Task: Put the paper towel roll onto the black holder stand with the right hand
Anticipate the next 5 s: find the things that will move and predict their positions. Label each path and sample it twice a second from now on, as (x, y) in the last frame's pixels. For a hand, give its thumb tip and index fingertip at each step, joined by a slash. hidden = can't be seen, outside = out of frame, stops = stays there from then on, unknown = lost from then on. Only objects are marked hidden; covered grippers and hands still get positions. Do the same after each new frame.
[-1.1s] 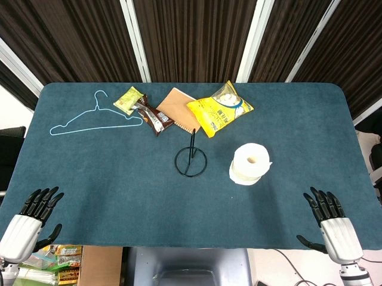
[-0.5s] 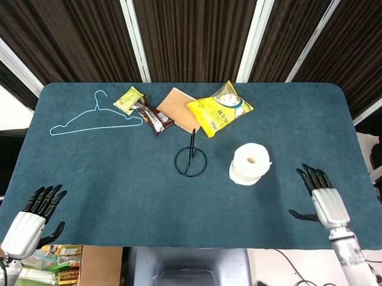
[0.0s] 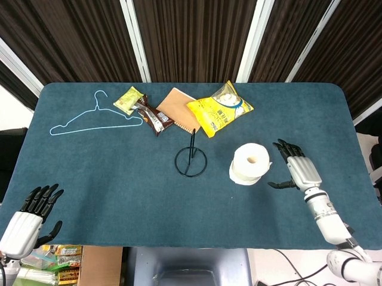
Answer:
white paper towel roll: (249, 164) (249, 164) (249, 164) (247, 160) (243, 146) (223, 132) (202, 125) (196, 125) (195, 133) (195, 143) (194, 154)
right robot hand: (269, 183)/(274, 143) (257, 178)/(261, 141) (248, 178)/(253, 142) (247, 174)/(255, 140) (243, 164)/(252, 122) (225, 155)/(232, 106) (205, 149)/(209, 98) (199, 149)/(203, 100) (197, 153)/(202, 109) (195, 159)/(201, 120) (199, 159)/(204, 116)

